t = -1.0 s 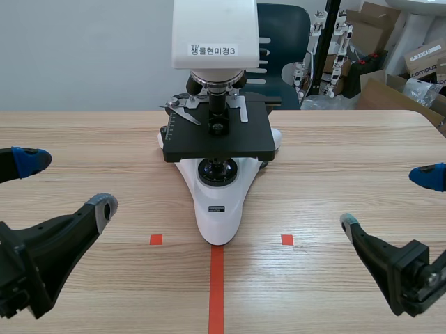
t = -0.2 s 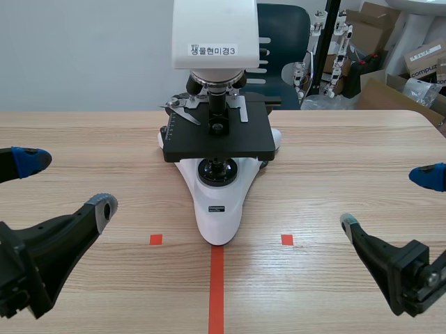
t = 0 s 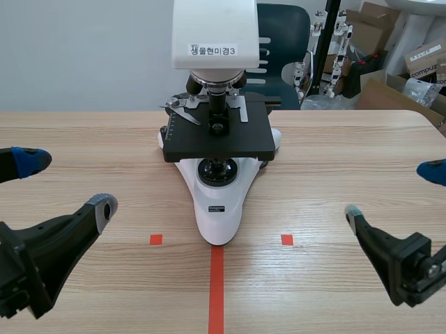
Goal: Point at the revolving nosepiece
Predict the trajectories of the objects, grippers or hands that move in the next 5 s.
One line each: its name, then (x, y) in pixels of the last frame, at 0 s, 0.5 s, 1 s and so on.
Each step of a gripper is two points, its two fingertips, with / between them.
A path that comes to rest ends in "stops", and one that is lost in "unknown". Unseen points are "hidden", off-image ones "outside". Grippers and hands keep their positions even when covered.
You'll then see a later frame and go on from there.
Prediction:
robot's right gripper: (359, 212)/(427, 170) (378, 176)/(417, 157) (331, 126)/(332, 126) (282, 101)/(283, 101) (253, 105)/(253, 105) (263, 101)/(264, 101) stops

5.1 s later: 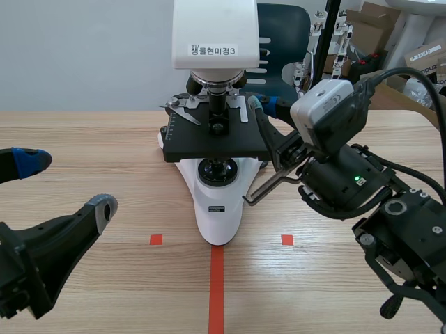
robot's right gripper: (263, 99)/(264, 99) (263, 99)/(264, 99) (263, 99)/(264, 99) (263, 100)/(265, 98) (255, 148)/(315, 98) (356, 147)/(445, 93) (431, 151)/outside (411, 53)/outside (409, 69)/outside (368, 157)/(441, 112) (368, 153)/(442, 108)

